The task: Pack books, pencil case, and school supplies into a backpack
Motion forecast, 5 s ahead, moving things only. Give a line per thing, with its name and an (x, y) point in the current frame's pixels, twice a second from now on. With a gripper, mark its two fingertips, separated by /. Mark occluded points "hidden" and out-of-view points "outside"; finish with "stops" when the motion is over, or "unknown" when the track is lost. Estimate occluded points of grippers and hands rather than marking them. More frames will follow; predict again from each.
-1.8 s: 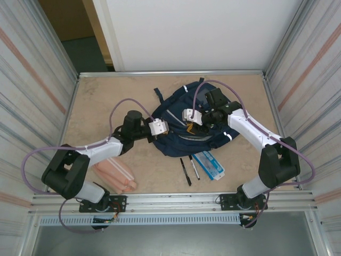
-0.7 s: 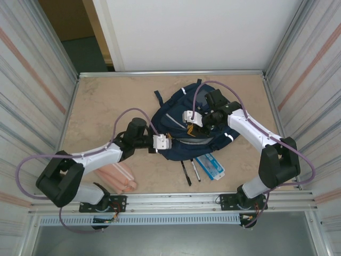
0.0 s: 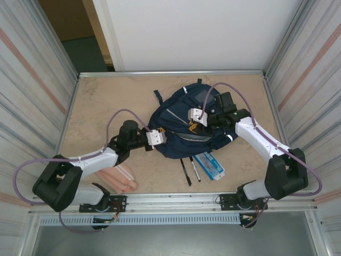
navy backpack: (192, 122) (192, 122) (192, 122) (192, 122) (192, 122) (192, 122) (185, 120) (166, 114) (161, 113) stops
robot's left gripper: (157, 126)/(159, 131) (157, 122)/(161, 127) (157, 124)/(161, 128) (164, 127)/(164, 128) (164, 129)/(165, 131) (155, 126)/(155, 127) (143, 123)/(144, 123) (136, 129)/(136, 129) (143, 131)/(143, 131) (143, 131)/(143, 131) (140, 131)/(140, 131)
robot's right gripper: (190, 127)/(190, 126) (190, 127)/(190, 126) (190, 127)/(190, 126) (189, 128)/(189, 127) (189, 129)/(189, 128) (190, 128)/(190, 127) (187, 124)/(187, 123) (178, 115)/(178, 109) (174, 135)/(173, 127) (166, 138)/(165, 130) (166, 131)/(166, 131)

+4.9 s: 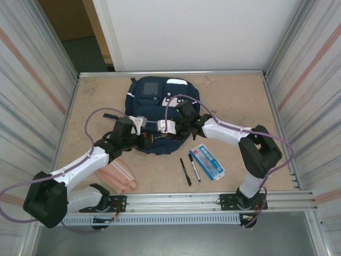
navy backpack: (162, 114) (164, 113) (167, 113) (169, 113) (171, 112) (173, 111) stops
robot's left gripper: (143, 132)/(143, 132) (134, 128)/(134, 128) (150, 129)/(150, 129) (152, 129)/(152, 129) (142, 124)/(142, 124) (149, 126)/(149, 126) (150, 124)/(150, 124) (145, 126)/(150, 126) (147, 130)/(154, 130) (148, 131)/(158, 130) (151, 126)/(160, 127)
robot's right gripper: (165, 132)/(165, 132) (178, 123)/(178, 122) (169, 135)/(169, 129) (173, 136)/(173, 134) (179, 132)/(179, 132) (169, 137)/(169, 133) (174, 132)/(174, 132) (178, 133)/(179, 124) (179, 137)/(179, 130) (178, 122)/(178, 122) (178, 118)/(178, 118)

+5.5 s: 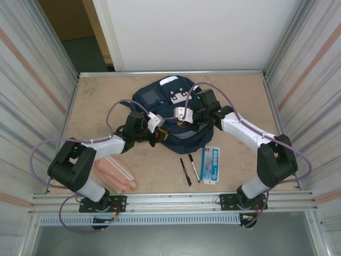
white marker with black cap: (194, 167) (195, 170) (192, 171) (190, 172) stops
robot's left gripper: (160, 129)/(161, 129) (150, 123)/(150, 123) (142, 121)/(142, 121) (132, 120)/(137, 118) (117, 123)/(125, 119) (123, 137)/(130, 133) (123, 142)/(131, 137) (129, 140)/(138, 137) (137, 141)/(146, 139) (105, 151)/(112, 147) (95, 174)/(98, 170)
robot's right gripper: (179, 122)/(179, 121) (187, 119)/(187, 119) (187, 119)/(187, 119) (182, 120)/(182, 120) (173, 119)/(173, 119) (163, 117)/(163, 115) (168, 133)/(176, 114) (212, 120)/(234, 119) (211, 147)/(226, 152) (165, 153)/(174, 151) (134, 171)/(143, 167)

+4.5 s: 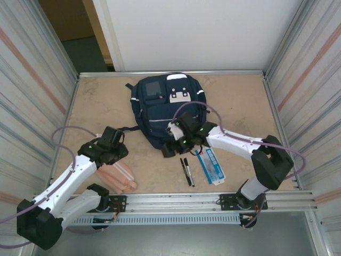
pink pencil case: (114, 173) (114, 173) (115, 172) (119, 170) (123, 167) (132, 154) (132, 156) (129, 156) (132, 151) (138, 141) (145, 132)
robot's left gripper: (104, 152)/(111, 147) (95, 174)/(98, 170) (104, 171)/(104, 171) (107, 169)/(107, 169) (98, 159)/(104, 149) (115, 159)/(120, 152) (118, 162)/(118, 162) (117, 162)/(117, 161) (111, 143)/(117, 136) (124, 125)/(131, 119) (136, 121)/(138, 119)
robot's right gripper: (164, 154)/(173, 151) (134, 170)/(142, 167) (125, 170)/(133, 167) (126, 176)/(127, 176) (139, 170)/(139, 169) (148, 158)/(148, 158) (142, 162)/(148, 161) (136, 163)/(138, 163) (142, 145)/(143, 145) (160, 132)/(161, 132) (158, 136)/(158, 136)

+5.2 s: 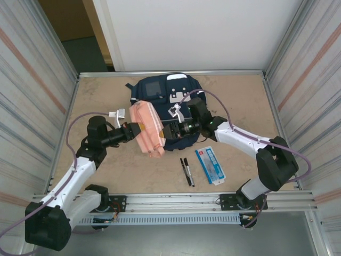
navy backpack: (168, 111) (168, 111) (168, 111) (165, 116) (163, 123) (165, 124) (169, 123) stops
pink pencil case: (147, 128) (125, 138) (126, 151) (135, 147) (142, 134) (147, 126) (156, 126) (163, 130) hidden hidden hidden
robot's left gripper: (136, 121)/(136, 121) (108, 138)/(108, 137) (112, 151)/(112, 150) (123, 142)/(123, 142) (129, 129)/(129, 129) (134, 121)/(134, 121) (146, 115)/(146, 115) (150, 120)/(150, 120) (159, 108)/(159, 108) (160, 109)/(162, 105) (139, 124)/(144, 117)
robot's right gripper: (161, 134)/(164, 134) (167, 127)/(174, 121) (171, 128)/(173, 124) (162, 110)/(162, 110) (160, 110)/(160, 110) (159, 113)/(159, 113) (161, 112)/(162, 112) (160, 110)/(161, 110) (158, 110)/(159, 110) (159, 109)/(159, 109) (163, 109)/(163, 109)

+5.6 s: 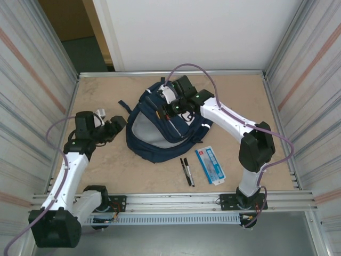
navy backpack: (167, 123) (167, 123) (167, 123) (166, 123) (162, 125) (156, 126) (153, 125) (152, 123) stops
robot's left gripper: (109, 129)/(116, 121) (126, 123)/(133, 114) (128, 115)/(129, 115) (127, 118)/(127, 117) (122, 125)/(122, 125) (123, 134)/(123, 133) (132, 139)/(133, 138) (133, 136)/(133, 135) (129, 121)/(129, 121) (132, 123)/(132, 122) (127, 125)/(133, 118)
robot's right gripper: (159, 113)/(159, 113) (155, 120)/(155, 120) (157, 129)/(162, 125) (176, 140)/(184, 134) (179, 123)/(187, 121) (164, 107)/(171, 106) (150, 93)/(155, 94) (160, 93)/(166, 94) (167, 145)/(173, 137) (167, 136)/(173, 125) (171, 125)/(171, 125)

